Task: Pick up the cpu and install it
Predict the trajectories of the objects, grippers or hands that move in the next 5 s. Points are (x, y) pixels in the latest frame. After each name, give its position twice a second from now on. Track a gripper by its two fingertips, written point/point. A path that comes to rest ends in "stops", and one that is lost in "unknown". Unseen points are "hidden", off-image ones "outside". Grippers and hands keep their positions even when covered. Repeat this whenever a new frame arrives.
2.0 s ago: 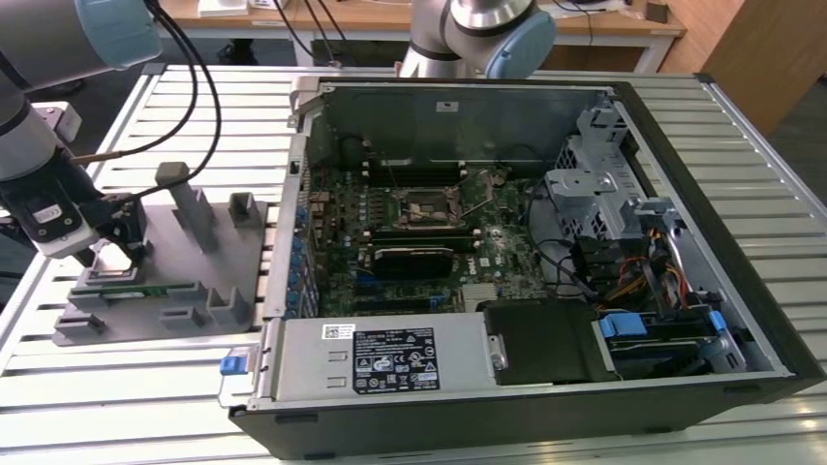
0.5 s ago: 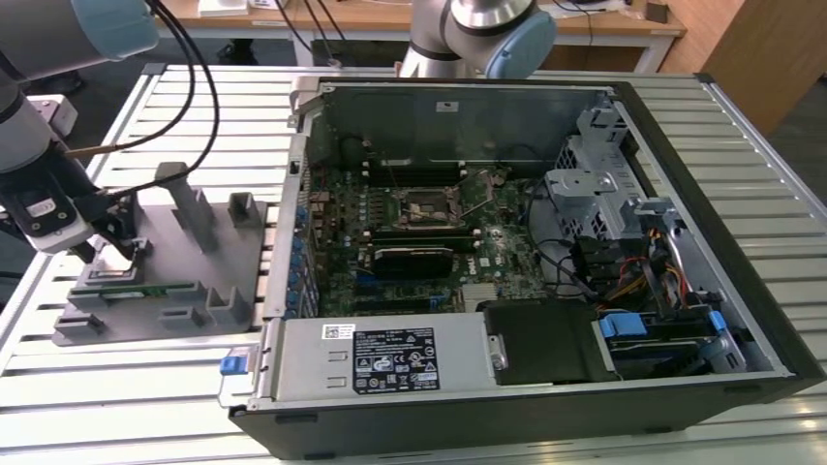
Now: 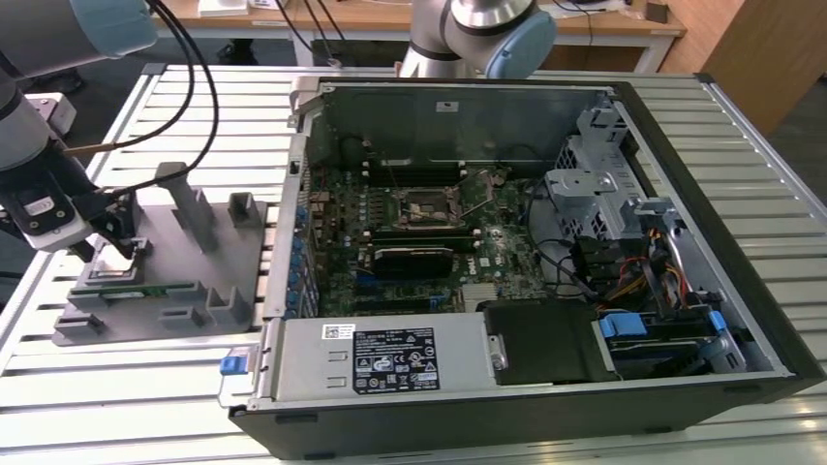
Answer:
silver square CPU chip: (114, 262) (114, 262) (114, 262) (114, 262) (114, 262) (110, 258) (106, 253) (103, 249) (100, 246) stops

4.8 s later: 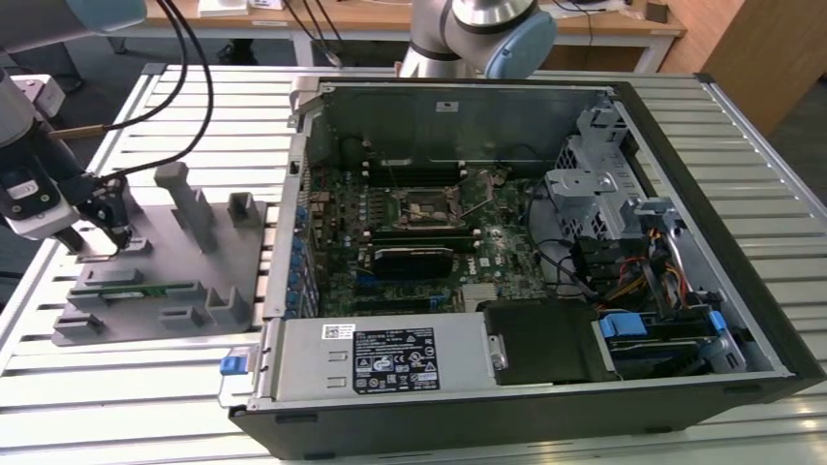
silver square CPU chip: (97, 243) (95, 241) (94, 240) (92, 238) (91, 237) (90, 236) (89, 235) (88, 234) (86, 232) stops
gripper: (127, 251)/(89, 255) (125, 249)/(87, 252) (124, 247)/(85, 251) (122, 246)/(84, 249) (122, 244)/(83, 248) (121, 243)/(82, 247) (120, 242)/(81, 246) (119, 242)/(80, 245) (118, 240)/(78, 244) stops

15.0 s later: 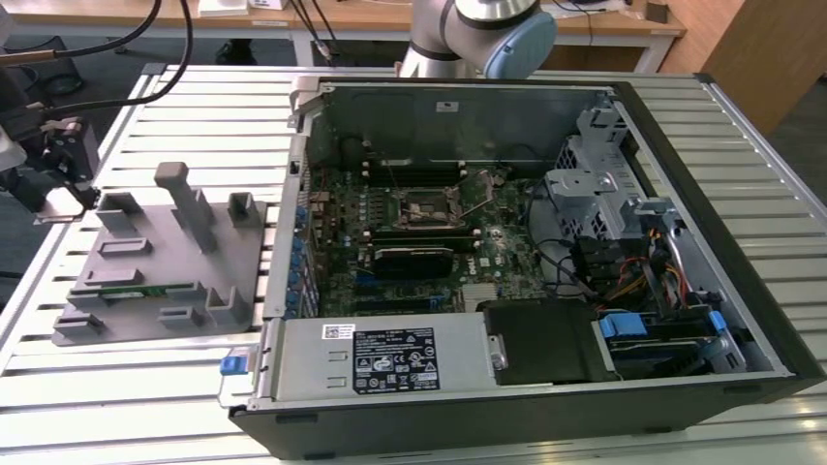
silver square CPU chip: (61, 205) (59, 204) (58, 203) (57, 201) (56, 199) (55, 198) (53, 196) (51, 194) (49, 193) stops
gripper: (96, 213)/(53, 216) (95, 211)/(52, 215) (94, 210)/(51, 214) (93, 209)/(50, 212) (92, 207)/(48, 211) (91, 206)/(47, 210) (90, 205)/(46, 209) (89, 203)/(45, 207) (88, 202)/(43, 206) stops

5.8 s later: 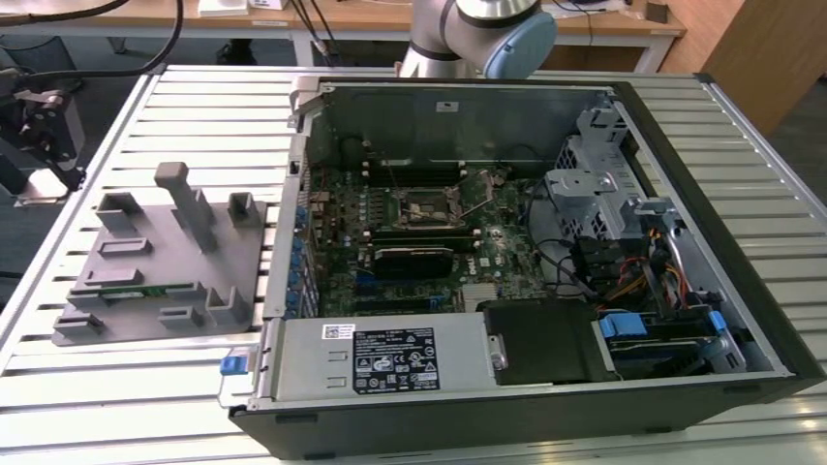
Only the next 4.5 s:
silver square CPU chip: (43, 187) (41, 185) (40, 183) (38, 181) (36, 179) (33, 177) (31, 175) (30, 173) stops
gripper: (82, 195)/(37, 199) (81, 193)/(35, 197) (79, 192)/(34, 195) (78, 190)/(32, 193) (77, 188)/(30, 192) (75, 186)/(29, 190) (74, 184)/(27, 188) (72, 182)/(25, 186) stops

